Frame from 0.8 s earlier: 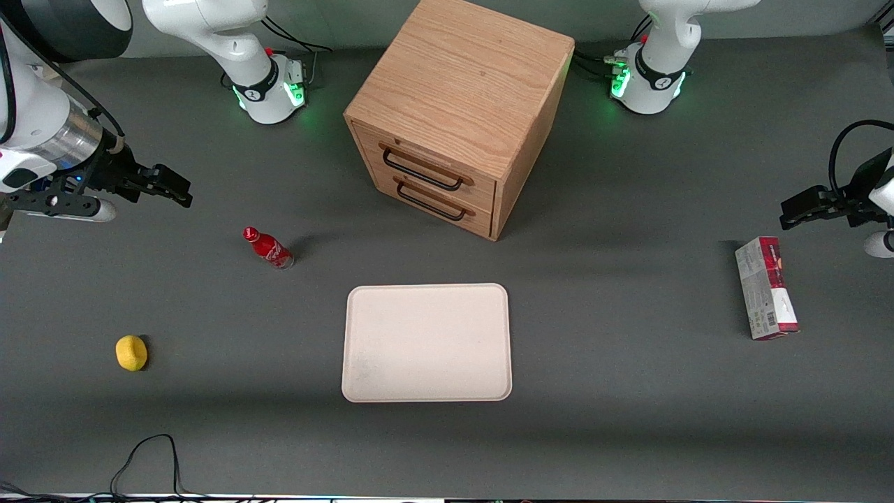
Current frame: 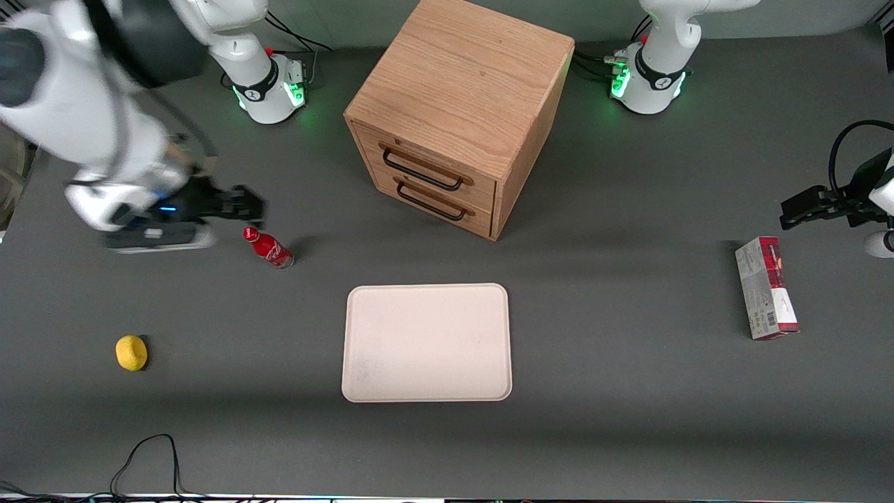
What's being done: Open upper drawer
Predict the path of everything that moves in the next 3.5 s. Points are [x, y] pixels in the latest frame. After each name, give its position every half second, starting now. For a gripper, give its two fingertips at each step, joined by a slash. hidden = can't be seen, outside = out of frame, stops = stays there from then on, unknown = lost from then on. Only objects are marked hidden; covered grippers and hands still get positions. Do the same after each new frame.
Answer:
upper wooden drawer with black handle: [447, 122] [447, 122] [447, 122] [447, 122] [447, 122] [433, 148] [413, 186] [400, 211]
left gripper: [261, 221]/[263, 204] [331, 185]/[325, 172] [401, 149]/[387, 141] [419, 157]/[402, 148] [425, 163]/[410, 156] [402, 193]/[388, 185] [368, 233]/[353, 224] [345, 260]/[330, 250]

